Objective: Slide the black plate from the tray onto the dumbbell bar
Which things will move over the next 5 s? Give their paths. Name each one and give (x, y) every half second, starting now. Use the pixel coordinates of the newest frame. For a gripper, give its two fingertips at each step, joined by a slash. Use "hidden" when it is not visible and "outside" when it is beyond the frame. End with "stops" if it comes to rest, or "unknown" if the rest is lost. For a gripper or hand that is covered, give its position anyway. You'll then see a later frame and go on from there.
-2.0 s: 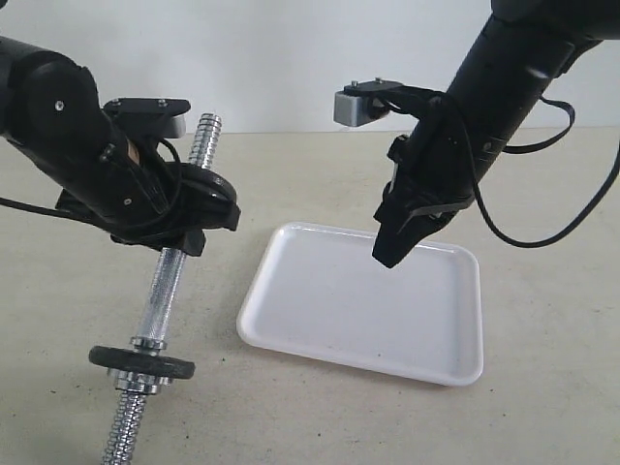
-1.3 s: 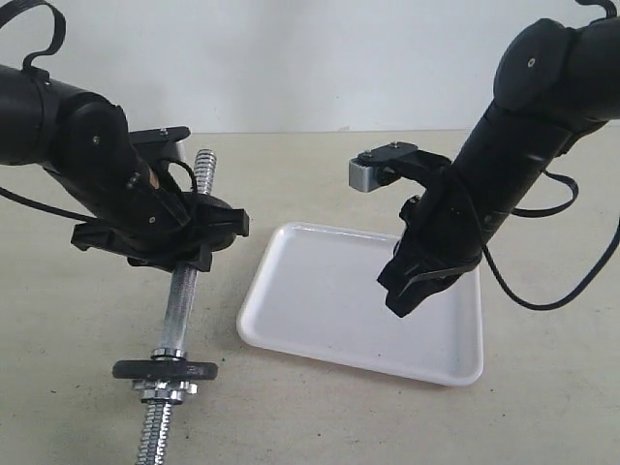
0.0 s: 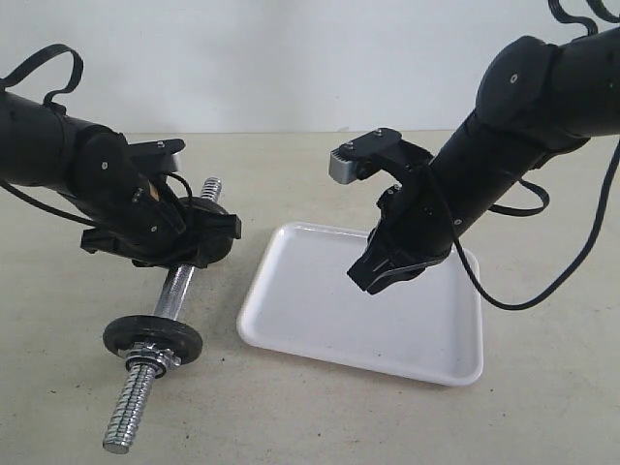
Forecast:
chrome dumbbell bar with weights: (174, 291) (174, 291) (174, 291) (174, 291) (174, 291) (201, 271) (228, 273) stops
black weight plate: (198, 227) (198, 227) (198, 227) (198, 227) (198, 227) (217, 210) (243, 213) stops
robot's left gripper: (185, 259)/(206, 258) (185, 259)/(206, 257) (185, 259)/(206, 257) (186, 259)/(206, 257) (186, 259)/(207, 257) (193, 203)/(235, 193) (186, 214)/(230, 207) (148, 213)/(193, 216) (158, 187)/(162, 188) (163, 197)/(167, 198) (104, 160)/(108, 161)
robot's right gripper: (365, 288)/(365, 288) (365, 290)/(365, 290) (366, 293)/(366, 293) (366, 293)/(366, 293) (366, 294)/(366, 294) (366, 295)/(366, 295) (367, 298)/(367, 298) (384, 311)/(384, 311) (385, 310)/(385, 310) (381, 301)/(381, 301) (364, 217)/(364, 217)

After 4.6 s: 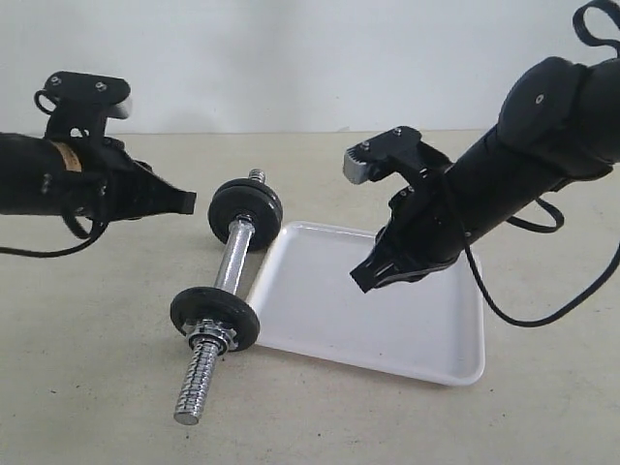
robot's left gripper: (161, 192)/(165, 193) (86, 161)/(91, 161) outside outside outside outside outside stops
robot's right gripper: (372, 283)/(372, 283) (364, 213)/(364, 213) (386, 219)/(386, 219) (560, 191)/(560, 191) outside outside outside stops

